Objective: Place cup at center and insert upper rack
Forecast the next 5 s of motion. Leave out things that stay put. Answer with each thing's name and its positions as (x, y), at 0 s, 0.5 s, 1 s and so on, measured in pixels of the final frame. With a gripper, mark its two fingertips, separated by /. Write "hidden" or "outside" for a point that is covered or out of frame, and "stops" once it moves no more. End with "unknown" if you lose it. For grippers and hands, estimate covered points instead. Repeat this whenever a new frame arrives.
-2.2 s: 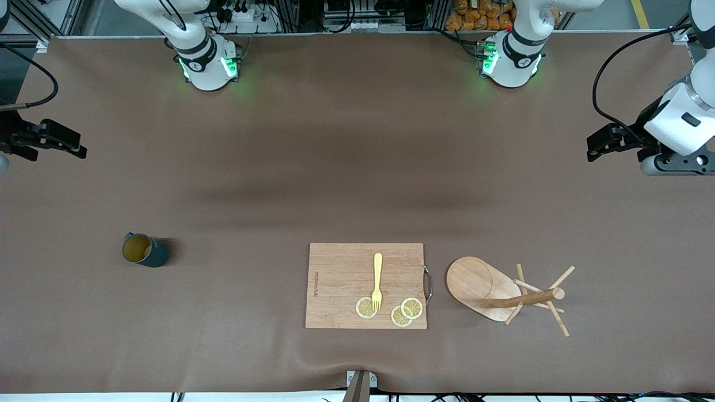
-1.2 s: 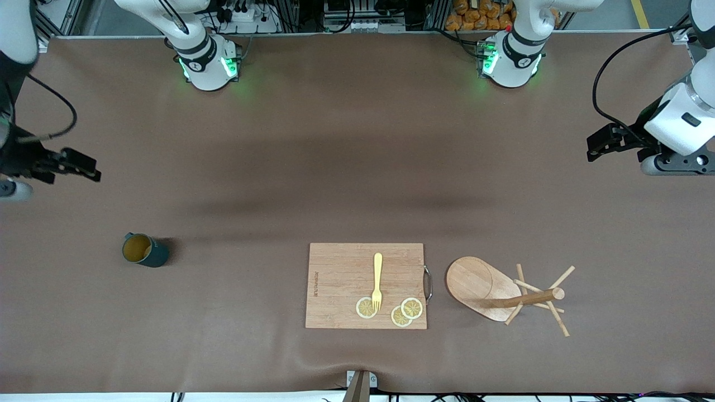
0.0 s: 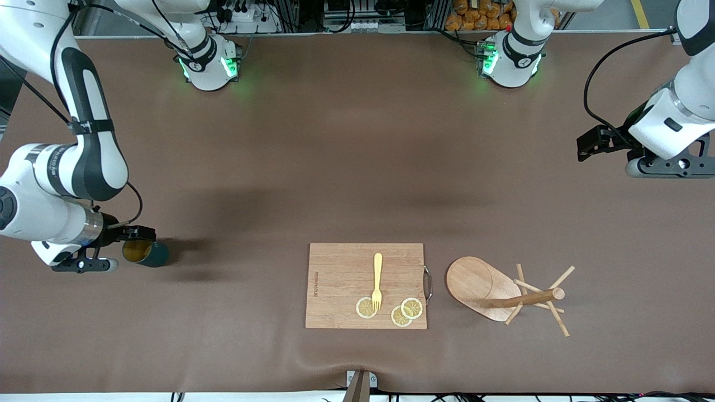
dark teal mug: (145, 250) (145, 250) (145, 250) (145, 250) (146, 250) (168, 249) (225, 239) (286, 204) (347, 170) (367, 157) (371, 154)
robot's right gripper: (119, 238)/(152, 238) (127, 246)/(159, 245) (134, 250)/(165, 250) (144, 250)/(166, 250) (154, 247)/(155, 247) (171, 248)/(173, 248) (233, 239)/(234, 238) (311, 204)/(312, 203) (362, 163)/(364, 163) (383, 138)/(385, 137) (381, 141)/(382, 141)

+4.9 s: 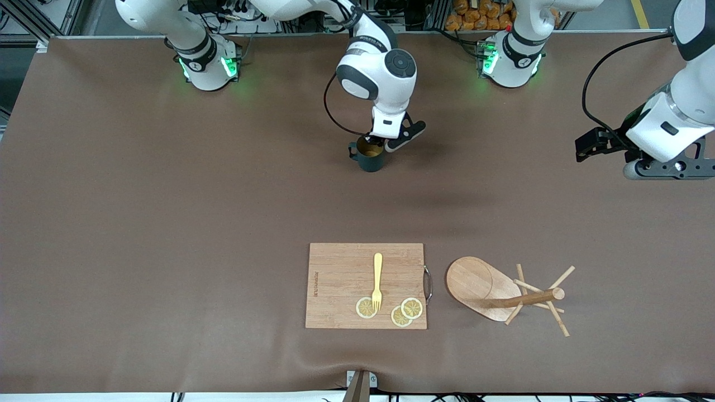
robot's left gripper: (579, 158)/(624, 158) (578, 158)/(623, 159) (576, 158)/(621, 159) (576, 158)/(621, 159) (571, 157)/(616, 157) (533, 154)/(575, 147) (466, 144)/(503, 125) (396, 138)/(424, 111) (357, 133)/(377, 104) (339, 137)/(355, 109) (339, 153)/(353, 128)
robot's right gripper: (379, 143)/(380, 142) (384, 140)/(385, 140) (381, 142)/(388, 137) (373, 144)/(395, 131) (284, 135)/(325, 125) (146, 140)/(195, 136) (38, 160)/(86, 154) (25, 166)/(72, 163) (20, 174)/(64, 172) (23, 173)/(67, 174) (27, 174)/(72, 174)

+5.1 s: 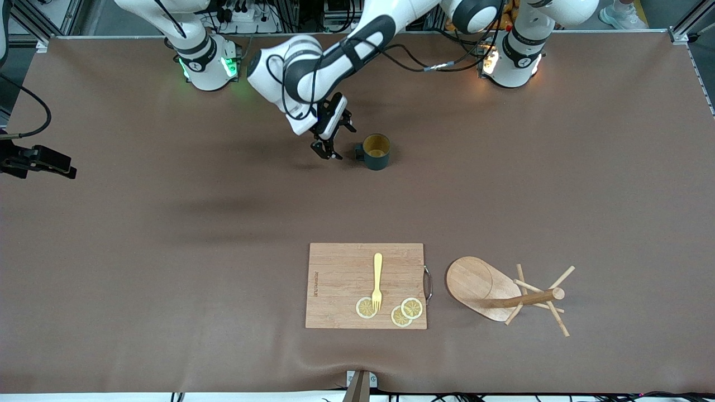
dark teal mug: (374, 152) (374, 152) (374, 152) (374, 152) (374, 152) (375, 152) (375, 153) (362, 157) (354, 164) (365, 179) (397, 197)
robot's left gripper: (340, 156)/(353, 131) (344, 162)/(355, 138) (352, 164)/(360, 138) (358, 164)/(363, 141) (356, 159)/(359, 142) (356, 158)/(358, 142) (357, 153)/(358, 147) (346, 153)/(348, 147) (328, 159)/(330, 153) (335, 169)/(338, 161) (380, 181)/(383, 173)

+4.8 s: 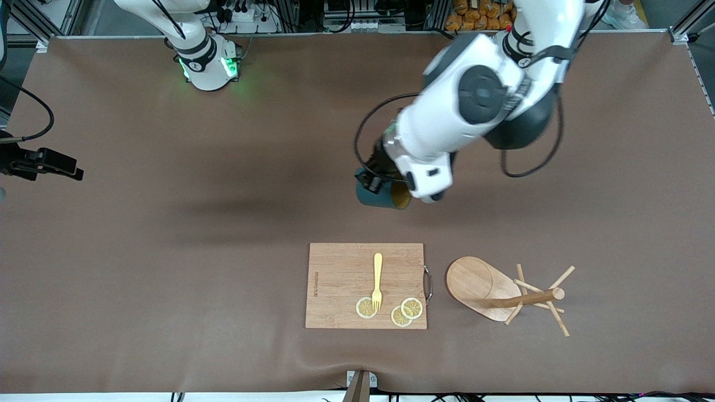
dark teal mug: (382, 190) (422, 213) (463, 247) (494, 277) (500, 280) (504, 276) (508, 275) (512, 274) (517, 274) (520, 275) (517, 283)
robot's left gripper: (362, 176)/(365, 168) (405, 192)/(409, 184) (467, 229)/(467, 219) (510, 264)/(507, 255) (514, 262)/(510, 254) (518, 259)/(515, 252) (523, 256)/(520, 249) (526, 255)/(523, 248) (533, 257)/(530, 250) (532, 257)/(529, 251) (539, 261)/(531, 247)

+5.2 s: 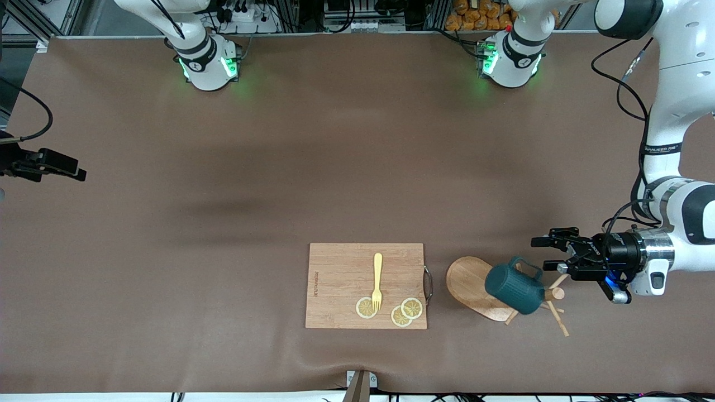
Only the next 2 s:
robot's left gripper: (543, 265)/(532, 244) (550, 259)/(543, 236) (561, 232)/(577, 218) (585, 194)/(624, 185) (592, 141)/(638, 137)

